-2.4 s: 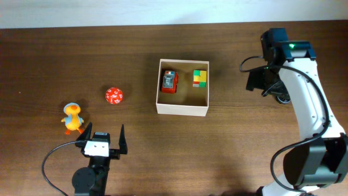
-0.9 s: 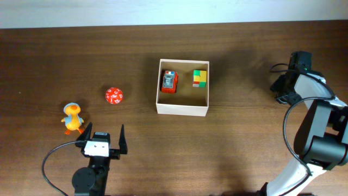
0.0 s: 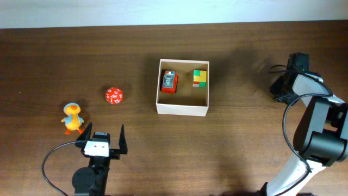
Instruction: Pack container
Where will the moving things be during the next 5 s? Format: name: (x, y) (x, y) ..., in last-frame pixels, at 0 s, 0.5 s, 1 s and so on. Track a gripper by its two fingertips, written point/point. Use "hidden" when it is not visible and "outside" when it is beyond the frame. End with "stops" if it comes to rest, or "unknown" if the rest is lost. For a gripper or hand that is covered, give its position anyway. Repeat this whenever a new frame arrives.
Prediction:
right gripper: (276, 94)/(287, 102) (277, 90)/(287, 98) (266, 77)/(275, 84) (236, 69)/(247, 75) (199, 70)/(215, 76) (182, 78)/(195, 84) (182, 80)/(194, 85) (181, 80)/(193, 85) (180, 82)/(193, 86) (178, 80)/(194, 84) (189, 64)/(206, 70)

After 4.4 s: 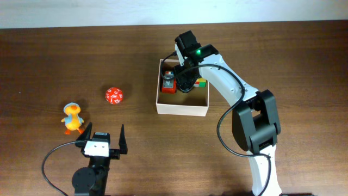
left gripper: (91, 122)/(123, 124) (91, 122)/(123, 124) (91, 122)/(123, 124) (91, 122)/(123, 124) (93, 119)/(125, 123) (95, 116)/(127, 122) (87, 112)/(113, 117) (78, 107)/(99, 112) (69, 108)/(85, 108) (63, 115)/(79, 109) (67, 119)/(82, 114)
right gripper: (177, 83)/(194, 87) (179, 67)/(196, 72) (230, 52)/(246, 61) (281, 37)/(295, 50) stops

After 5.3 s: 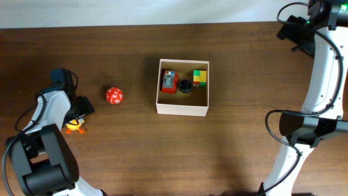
yellow and blue toy duck: (73, 118) (76, 116) (79, 113) (120, 99) (161, 86) (177, 86) (176, 95) (171, 98) stops
left gripper: (67, 120)/(81, 115) (70, 118)/(84, 113) (72, 116)/(86, 111) (114, 99)/(121, 101) (155, 81)/(156, 91) (173, 80)/(170, 92) (174, 88)/(169, 100) (173, 90)/(168, 103) (146, 76)/(152, 87) (104, 75)/(127, 76) (102, 90)/(123, 88)

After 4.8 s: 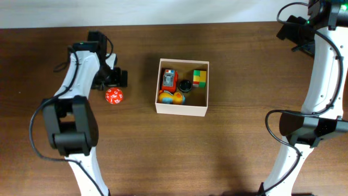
red many-sided die: (114, 96) (114, 97) (115, 94) (128, 80) (166, 74) (193, 90) (193, 100) stops
left gripper: (101, 87)/(125, 85) (104, 93)/(122, 93) (107, 92)/(123, 91) (122, 77)/(134, 77) (171, 69)/(168, 75) (199, 86)/(193, 92) (202, 92)/(188, 96) (186, 82)/(175, 86) (117, 45)/(134, 48) (98, 37)/(116, 39) (79, 29)/(97, 30)

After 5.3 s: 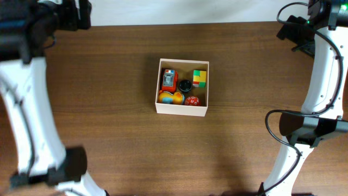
left gripper: (68, 24)/(86, 25) (73, 59)/(101, 62) (79, 92)/(114, 97) (87, 112)/(121, 117) (90, 118)/(123, 123) (93, 120)/(126, 126) stops
right gripper: (281, 37)/(295, 50) (281, 37)/(295, 50) (281, 37)/(295, 50) (281, 37)/(295, 50) (281, 37)/(295, 50) (281, 37)/(295, 50) (281, 37)/(295, 50) (281, 39)/(297, 56) (282, 64)/(301, 79) (282, 94)/(306, 101) (275, 93)/(304, 102)

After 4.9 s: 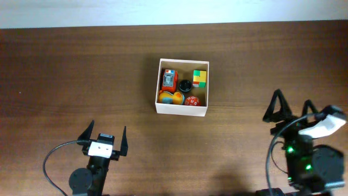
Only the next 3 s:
right gripper: (278, 89)/(308, 100) (264, 107)/(290, 112) (253, 113)/(282, 116) (246, 117)/(277, 118) (243, 119)/(273, 119) stops

